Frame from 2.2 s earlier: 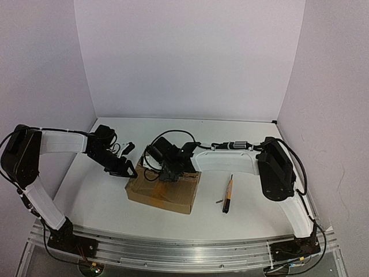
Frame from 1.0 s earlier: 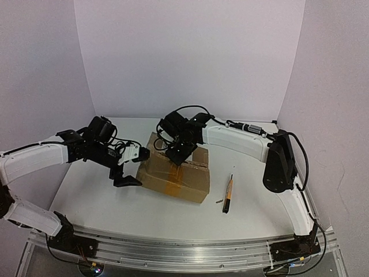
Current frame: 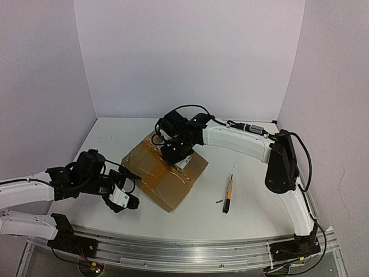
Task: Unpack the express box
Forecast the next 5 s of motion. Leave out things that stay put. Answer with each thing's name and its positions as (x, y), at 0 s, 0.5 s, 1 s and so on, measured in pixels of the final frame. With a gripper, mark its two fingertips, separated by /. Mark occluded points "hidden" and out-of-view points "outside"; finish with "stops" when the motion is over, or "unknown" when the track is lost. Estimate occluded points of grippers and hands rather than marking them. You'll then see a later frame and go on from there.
brown cardboard box: (165, 171) (161, 174) (162, 173) (161, 174) (161, 176) (160, 178) (159, 180) (161, 182) (160, 181) (163, 184) (166, 186)
robot's left gripper: (140, 178)/(132, 203) (139, 181)/(137, 197) (133, 170)/(132, 187) (137, 177)/(135, 193) (141, 174)/(140, 184) (138, 178)/(138, 185) (138, 180)/(137, 189) (139, 179)/(138, 189) (133, 187)/(130, 196) (131, 193)/(124, 210) (123, 180)/(110, 207)
robot's right gripper: (170, 160)/(170, 160) (166, 164)/(167, 164) (167, 163)/(167, 163) (168, 164)/(168, 164) (166, 165)/(166, 165) (163, 166)/(167, 163) (158, 170)/(169, 161) (165, 171)/(172, 164) (184, 148)/(184, 148) (191, 150)/(192, 149) (191, 149)/(191, 149)

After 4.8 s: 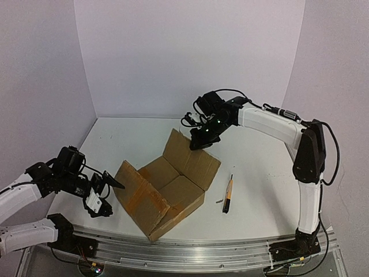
brown cardboard box: (166, 186) (167, 187) (167, 182) (167, 177) (167, 171) (164, 163) (161, 155) (162, 148) (161, 150) (159, 157) (162, 166)
robot's left gripper: (124, 188)/(112, 212) (150, 162)/(136, 187) (148, 190)/(143, 196) (123, 199)/(123, 199) (127, 194)/(127, 194) (146, 187)/(146, 187) (145, 192)/(140, 208) (140, 173)/(131, 202) (143, 152)/(142, 171) (142, 175)/(140, 189) (144, 178)/(144, 179)
robot's right gripper: (192, 149)/(192, 149) (189, 149)/(189, 149) (192, 148)/(192, 148) (206, 144)/(207, 144) (211, 122)/(229, 128) (191, 147)/(211, 153) (182, 164)/(199, 169) (181, 165)/(196, 168) (181, 165)/(197, 167) (181, 159)/(198, 161) (163, 149)/(184, 147)

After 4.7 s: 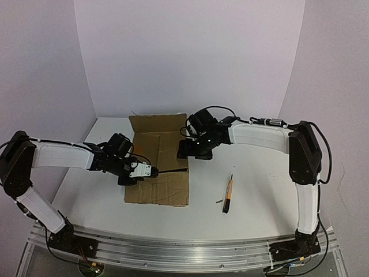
brown cardboard box: (158, 160) (165, 171) (173, 182) (173, 184) (177, 184) (177, 184) (173, 186) (171, 188) (169, 187) (171, 182) (177, 170)
robot's left gripper: (142, 177)/(142, 178) (149, 183)/(148, 184) (157, 195)/(157, 196) (157, 196)/(157, 197) (159, 196)/(159, 196) (163, 193)/(163, 194) (157, 198)/(157, 198) (156, 190)/(152, 208) (143, 147)/(145, 171) (147, 146)/(147, 153) (149, 125)/(149, 125)
robot's right gripper: (178, 157)/(195, 157) (156, 152)/(179, 149) (175, 172)/(196, 164) (168, 176)/(188, 167) (178, 177)/(193, 167) (187, 173)/(196, 166) (209, 145)/(222, 138) (194, 168)/(210, 160) (192, 164)/(210, 160) (188, 164)/(206, 160) (182, 154)/(204, 152)

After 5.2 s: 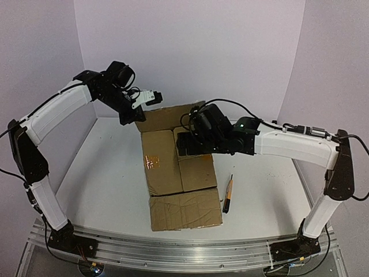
brown cardboard box: (179, 166) (188, 150) (189, 142) (183, 143) (179, 145) (180, 146) (180, 142) (191, 143) (200, 147) (197, 154) (186, 157)
robot's left gripper: (145, 120)/(145, 120) (143, 115)/(143, 115) (142, 112)/(142, 112) (145, 113)/(145, 113) (134, 116)/(134, 116) (135, 116)/(135, 116) (136, 117)/(136, 117) (142, 114)/(142, 114) (145, 113)/(145, 113) (144, 117)/(144, 117) (133, 123)/(133, 123)
robot's right gripper: (178, 144)/(202, 142) (173, 140)/(199, 135) (186, 126)/(212, 121) (193, 128)/(218, 123) (223, 132)/(247, 125) (173, 130)/(200, 120) (162, 123)/(187, 112) (182, 119)/(205, 112) (190, 118)/(209, 112) (189, 126)/(210, 119) (219, 135)/(241, 132)

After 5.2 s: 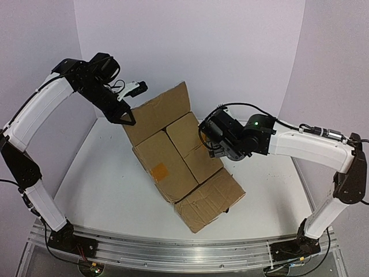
brown cardboard box: (182, 158) (184, 160) (184, 165) (181, 171) (177, 171) (175, 171) (177, 169) (176, 169) (178, 171) (181, 173) (177, 174)
black oval case: hidden hidden hidden hidden hidden (177, 187) (179, 184) (180, 184) (183, 185) (185, 186) (181, 187)
robot's left gripper: (134, 124)/(134, 124) (136, 127)/(136, 127) (135, 130)/(135, 130) (134, 133)/(134, 133) (136, 138)/(136, 138) (136, 139)/(136, 139) (133, 129)/(143, 138) (115, 146)/(124, 152) (121, 165)/(126, 167) (125, 169)/(125, 169) (121, 167)/(121, 167)
robot's right gripper: (214, 143)/(239, 137) (171, 160)/(187, 156) (159, 162)/(172, 161) (155, 171)/(160, 172) (127, 175)/(138, 174) (121, 177)/(134, 174) (128, 182)/(141, 179) (124, 173)/(139, 169) (169, 164)/(188, 150) (178, 165)/(191, 147) (191, 154)/(193, 150)

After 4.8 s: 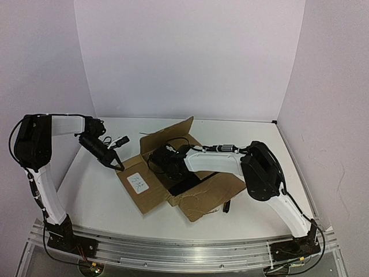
brown cardboard box: (180, 174) (173, 173) (167, 174) (163, 178) (160, 182) (161, 184) (160, 185) (160, 183) (159, 181) (159, 184) (159, 184)
black oval case: (185, 186) (175, 188) (164, 190) (158, 191) (153, 192) (152, 193) (153, 191) (156, 172) (136, 124) (97, 120) (94, 142)
robot's left gripper: (123, 169)/(123, 169) (117, 163)/(117, 164) (107, 135)/(115, 144) (148, 128)/(148, 143) (157, 177)/(154, 189) (155, 182)/(151, 198) (152, 187)/(149, 200) (154, 172)/(153, 183) (142, 128)/(147, 136) (82, 134)/(92, 134) (89, 157)/(98, 157)
robot's right gripper: (190, 161)/(195, 150) (195, 141)/(196, 141) (214, 150)/(214, 151) (212, 160)/(214, 163) (211, 168)/(219, 174) (211, 169)/(219, 175) (211, 170)/(220, 176) (211, 168)/(221, 175) (211, 160)/(227, 173) (214, 160)/(232, 171) (217, 158)/(235, 169)

